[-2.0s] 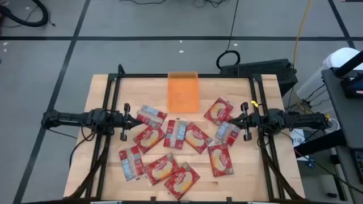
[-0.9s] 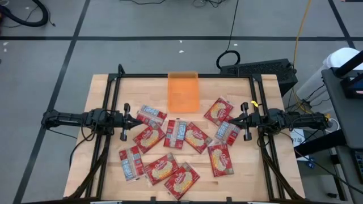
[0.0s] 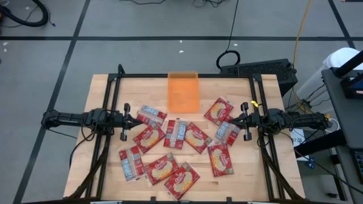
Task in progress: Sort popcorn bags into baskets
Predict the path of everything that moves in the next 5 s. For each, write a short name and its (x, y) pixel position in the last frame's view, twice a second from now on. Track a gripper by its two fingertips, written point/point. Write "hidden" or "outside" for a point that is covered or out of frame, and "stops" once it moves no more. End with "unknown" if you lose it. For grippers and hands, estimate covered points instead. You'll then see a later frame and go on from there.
red popcorn bag: (149, 138) (149, 138) (149, 138) (149, 138) (149, 138) (149, 138) (149, 138) (149, 138) (149, 138) (151, 135) (156, 127)
robot's left gripper: (143, 123)/(143, 123) (143, 123)/(143, 123) (143, 123)/(143, 123) (143, 123)/(143, 123) (141, 114)/(141, 115) (135, 107)/(135, 107) (144, 106)/(144, 107) (141, 117)/(142, 123) (137, 133)/(139, 139) (137, 136)/(141, 143) (141, 136)/(141, 137)

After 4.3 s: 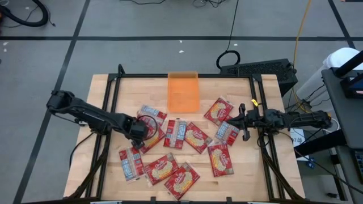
red popcorn bag: (149, 138) (154, 130) (159, 122) (164, 114) (170, 101) (173, 92) (175, 89) (177, 87) (179, 84) (184, 74) (184, 73)
robot's left gripper: (135, 134)/(139, 141) (139, 138)/(140, 141) (146, 131)/(146, 131) (154, 111)/(154, 112) (158, 97)/(158, 98) (161, 88)/(161, 89) (164, 84)/(165, 85) (166, 81)/(166, 82) (167, 80)/(167, 81) (160, 72)/(165, 78) (160, 74)/(166, 81)
robot's right gripper: (226, 122)/(226, 122) (226, 122)/(226, 122) (220, 117)/(220, 116) (201, 116)/(203, 112) (193, 105)/(195, 100) (193, 88)/(197, 81) (188, 90)/(192, 83) (184, 89)/(188, 82) (184, 86)/(185, 84) (191, 75)/(191, 74) (193, 74)/(193, 73)

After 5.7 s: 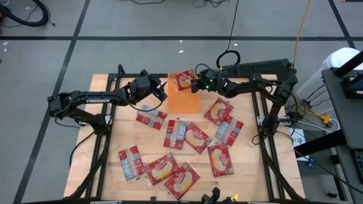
red popcorn bag: (185, 79) (186, 80) (183, 87) stops
robot's left gripper: (162, 76)/(167, 82) (162, 77)/(166, 82) (161, 80)/(166, 85) (162, 80)/(166, 85) (162, 82)/(166, 87) stops
robot's right gripper: (191, 81)/(192, 80) (192, 78)/(197, 76) (191, 79)/(197, 74) (184, 86)/(186, 82) (185, 92)/(185, 91) (188, 89)/(188, 89) (192, 87)/(192, 87) (193, 93)/(193, 93) (192, 90)/(192, 89) (189, 82)/(189, 81) (189, 93)/(189, 93)

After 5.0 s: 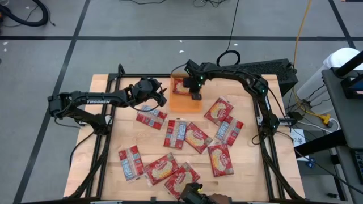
robot's left gripper: (162, 84)/(166, 89) (163, 81)/(167, 86) (163, 81)/(167, 86) (158, 94)/(162, 99) (139, 109)/(146, 115) (133, 120)/(140, 128) (134, 114)/(138, 120) (138, 118)/(141, 122) (144, 116)/(144, 116) (146, 114)/(146, 114) (142, 120)/(143, 122)
robot's right gripper: (189, 93)/(189, 93) (189, 91)/(189, 91) (191, 85)/(191, 85) (194, 90)/(194, 89) (197, 105)/(197, 104) (201, 113)/(201, 112) (198, 112)/(198, 112) (198, 113)/(198, 112) (191, 119)/(191, 118) (171, 123)/(171, 117) (165, 130)/(165, 121)

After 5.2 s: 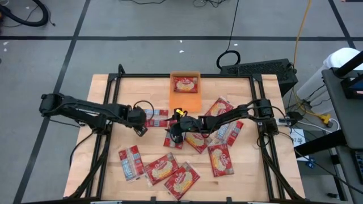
red popcorn bag: (154, 118) (155, 118) (158, 115) (159, 116) (160, 117) (166, 110) (179, 98) (182, 95) (182, 93) stops
robot's left gripper: (137, 122)/(141, 126) (142, 123)/(146, 128) (148, 124)/(148, 124) (157, 122)/(157, 122) (159, 122)/(159, 123) (155, 102)/(157, 110) (169, 89)/(174, 100) (181, 92)/(183, 101) (175, 94)/(175, 95) (174, 88)/(174, 88) (179, 89)/(179, 89)
robot's right gripper: (165, 128)/(165, 120) (165, 130)/(165, 121) (167, 130)/(166, 122) (165, 123)/(165, 115) (165, 118)/(165, 118) (175, 109)/(175, 109) (188, 99)/(188, 98) (188, 97)/(188, 97) (193, 97)/(193, 93) (206, 100)/(207, 97) (203, 102)/(203, 102)

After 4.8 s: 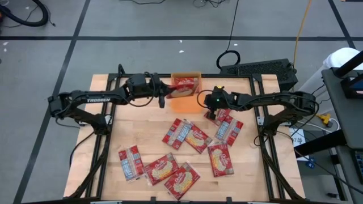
red popcorn bag: (181, 90) (185, 94) (184, 96) (182, 98) (181, 99) (185, 99) stops
robot's left gripper: (176, 88)/(176, 88) (181, 90)/(182, 91) (181, 92)/(182, 93) (179, 93)/(179, 94) (176, 92)/(179, 93) (174, 83)/(179, 87) (178, 91)/(180, 95) (167, 93)/(169, 95) (162, 103)/(163, 104) stops
robot's right gripper: (204, 103)/(204, 102) (203, 100)/(203, 100) (202, 100)/(202, 100) (203, 97)/(203, 97) (202, 95)/(202, 95) (202, 95)/(202, 95) (202, 93)/(202, 93) (188, 87)/(188, 87) (188, 97)/(188, 97) (188, 102)/(188, 102) (187, 101)/(187, 101)

